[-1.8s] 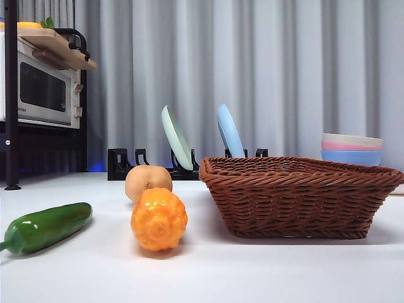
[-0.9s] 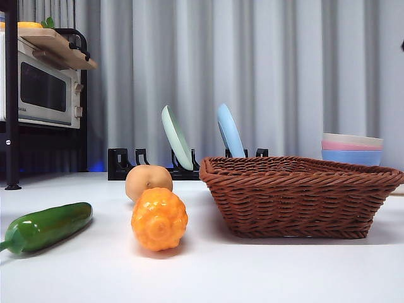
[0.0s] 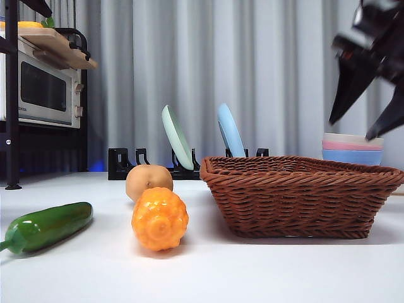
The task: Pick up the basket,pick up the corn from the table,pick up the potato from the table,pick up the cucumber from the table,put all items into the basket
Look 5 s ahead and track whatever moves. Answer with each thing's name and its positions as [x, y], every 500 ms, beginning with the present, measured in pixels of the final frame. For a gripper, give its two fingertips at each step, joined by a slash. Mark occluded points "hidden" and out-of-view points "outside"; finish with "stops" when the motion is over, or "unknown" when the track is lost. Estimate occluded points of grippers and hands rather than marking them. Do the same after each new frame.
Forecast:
brown wicker basket: [302, 197] [307, 190] [317, 159] [332, 92] [335, 83] [305, 99] [271, 113] [247, 114] [247, 114] [247, 114] [253, 107]
tan potato: [149, 184] [149, 184] [149, 184] [149, 184] [149, 184] [160, 90] [185, 18] [240, 90] [213, 93] [196, 95] [202, 90]
left gripper: [15, 52]/[50, 15] [26, 58]/[60, 21] [42, 79]/[87, 47] [100, 142]/[153, 123] [122, 188]/[173, 177] [138, 101]/[184, 90] [164, 29]/[209, 17] [215, 100]/[272, 91] outside outside [39, 104]/[76, 115]
right gripper: [331, 124]/[367, 139] [331, 141]/[353, 146] [336, 128]/[347, 125] [362, 54]/[373, 52] [367, 44]/[377, 42] [333, 66]/[344, 63] [296, 86]/[306, 83] [275, 87]/[285, 84] [276, 87]/[286, 85] [276, 87]/[286, 85] [282, 81]/[292, 78]

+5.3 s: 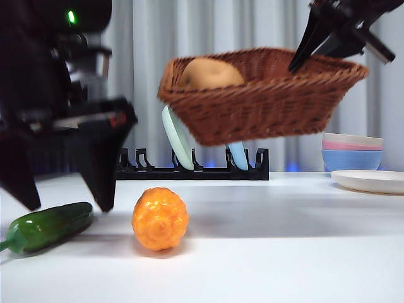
brown wicker basket: [261, 96] [284, 68] [278, 67] [251, 81] [238, 98] [260, 92] [292, 93] [302, 95] [301, 98] [280, 102] [232, 102]
tan potato: [211, 80] [235, 54] [228, 51] [197, 60] [184, 77] [211, 81] [246, 88] [258, 91] [255, 92] [227, 87] [176, 81]
green cucumber: [48, 228] [44, 217] [54, 64] hidden hidden [255, 89] [292, 90] [304, 91] [304, 94] hidden hidden
orange corn cob: [160, 219] [160, 219] [160, 219] [160, 219] [160, 219] [160, 219] [160, 219] [156, 220] [138, 225] hidden [175, 24]
left gripper: [35, 209]/[107, 210] [22, 216]/[46, 226] [0, 63]/[9, 73] outside [218, 53]/[250, 33] outside outside [120, 196]/[189, 185] [131, 208]/[174, 214] outside [157, 14]/[197, 10]
right gripper: [291, 71]/[301, 68] [314, 44]/[324, 41] [308, 42]/[319, 39] [279, 54]/[290, 51] [266, 69]/[277, 66] [289, 67]/[300, 64] [323, 70]/[334, 67] [334, 71]/[344, 68] [332, 74]/[342, 71] [306, 76]/[317, 73] [260, 72]/[271, 68]

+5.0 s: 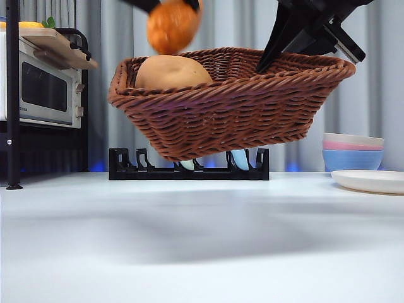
brown wicker basket: [230, 102] [221, 100] [219, 190] [228, 198] stops
tan potato: [174, 81] [169, 79] [173, 171] [182, 172] stops
orange corn cob: [175, 24] [190, 81] [200, 170] [211, 178] stops
left gripper: [157, 14]/[197, 10] [163, 37]/[217, 14] outside outside outside outside outside outside outside outside outside
right gripper: [258, 71]/[270, 68] [257, 71]/[268, 68] [261, 158]/[276, 157] [274, 132]/[315, 148] [302, 35]/[324, 48] outside outside outside outside outside outside

